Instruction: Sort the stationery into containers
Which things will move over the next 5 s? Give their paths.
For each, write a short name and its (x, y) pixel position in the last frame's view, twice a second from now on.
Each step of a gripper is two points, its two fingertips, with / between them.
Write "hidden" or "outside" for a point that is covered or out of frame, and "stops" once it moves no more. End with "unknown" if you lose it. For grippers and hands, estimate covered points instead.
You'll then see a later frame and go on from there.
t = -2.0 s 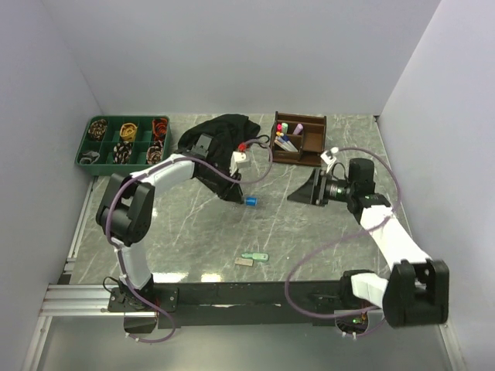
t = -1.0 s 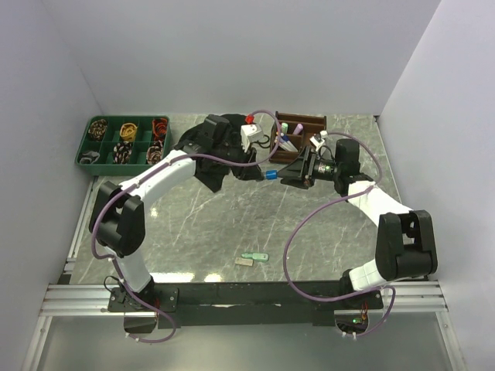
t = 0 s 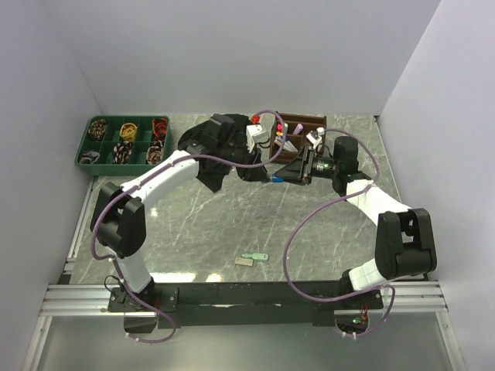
blue-capped glue stick: (275, 179) (276, 179) (277, 178) (279, 169) (302, 124) hidden (315, 139) (316, 138) stops
robot's left gripper: (267, 174)/(270, 179) (268, 174)/(270, 180) (269, 173)/(272, 179) (265, 165)/(273, 181) (230, 145)/(244, 166) (220, 152)/(234, 170) (220, 153)/(234, 171) (220, 156)/(235, 173) (221, 156)/(235, 173) (221, 156)/(235, 172) (209, 172)/(224, 190)
robot's right gripper: (275, 174)/(276, 177) (274, 174)/(277, 178) (275, 174)/(277, 178) (278, 169)/(280, 171) (306, 123)/(311, 121) (315, 124)/(321, 121) (314, 137)/(320, 134) (314, 139)/(319, 136) (309, 137)/(318, 132) (306, 135)/(321, 127) (320, 140)/(337, 130)

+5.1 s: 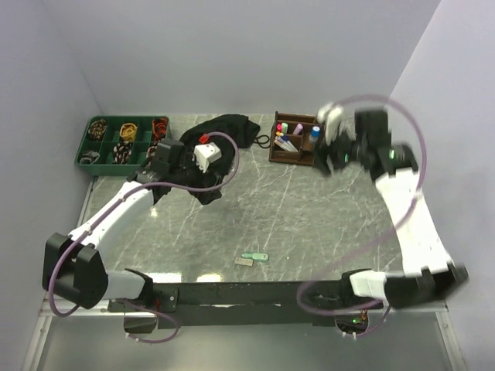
mint green correction tape: (255, 256) (255, 256) (255, 256) (256, 255) (257, 255) (257, 253) (258, 251) (294, 189) (307, 170) hidden hidden
robot's left gripper: (205, 176)/(221, 194) (189, 170)/(208, 183) (173, 166)/(194, 175) (170, 165)/(191, 173) (171, 165)/(192, 173) (171, 164)/(192, 172) (171, 164)/(192, 172) (175, 149)/(194, 156) (178, 149)/(197, 155) (179, 148)/(198, 153) (183, 148)/(202, 154)
robot's right gripper: (312, 166)/(326, 154) (275, 248)/(277, 229) (264, 260)/(264, 241) (263, 259)/(263, 245) (265, 262)/(264, 252) (264, 264)/(265, 252) (264, 257)/(265, 251) (292, 199)/(297, 198) (306, 177)/(311, 178) (306, 165)/(311, 165) (306, 164)/(311, 165)

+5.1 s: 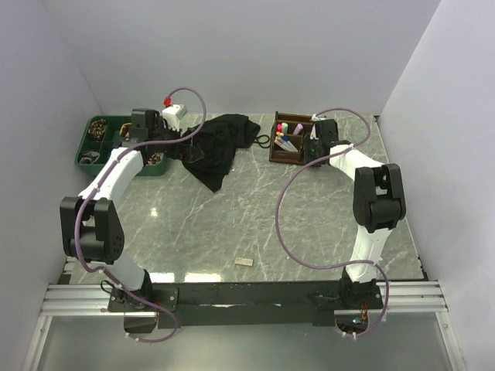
robot's left gripper: (184, 149)/(203, 155) (185, 149)/(204, 155) (185, 149)/(204, 155) (185, 152)/(204, 158) (185, 151)/(204, 158) (185, 151)/(204, 158) (185, 152)/(204, 158) (186, 154)/(205, 159) (174, 162)/(195, 167) (159, 161)/(183, 164) (157, 162)/(181, 164)
robot's right gripper: (305, 161)/(310, 161) (303, 157)/(308, 157) (301, 156)/(311, 155) (305, 163)/(305, 163) (305, 161)/(305, 161) (306, 165)/(306, 165) (303, 156)/(303, 156) (281, 178)/(288, 176) (259, 249)/(261, 235) (250, 265)/(251, 249) (250, 268)/(251, 253)

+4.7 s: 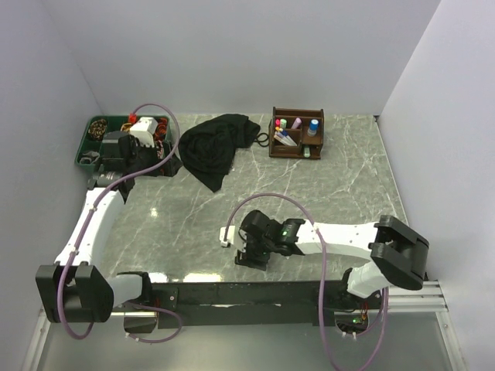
beige eraser: hidden (241, 260) hidden hidden (317, 157) hidden hidden hidden hidden hidden hidden
robot's left gripper: (158, 160)/(182, 163) (157, 162)/(181, 165) (158, 164)/(182, 166) (163, 146)/(186, 147) (168, 148)/(190, 149) (167, 147)/(189, 148) (168, 148)/(190, 150) (170, 150)/(192, 151) (172, 151)/(194, 154) stops
robot's right gripper: (249, 266)/(251, 249) (250, 267)/(251, 254) (252, 250)/(253, 246) (296, 186)/(299, 184) (320, 169)/(324, 169) (315, 157)/(319, 157) (307, 154)/(310, 154) (306, 153)/(309, 153) (306, 150)/(310, 150) (304, 151)/(315, 150) (301, 159)/(323, 158)

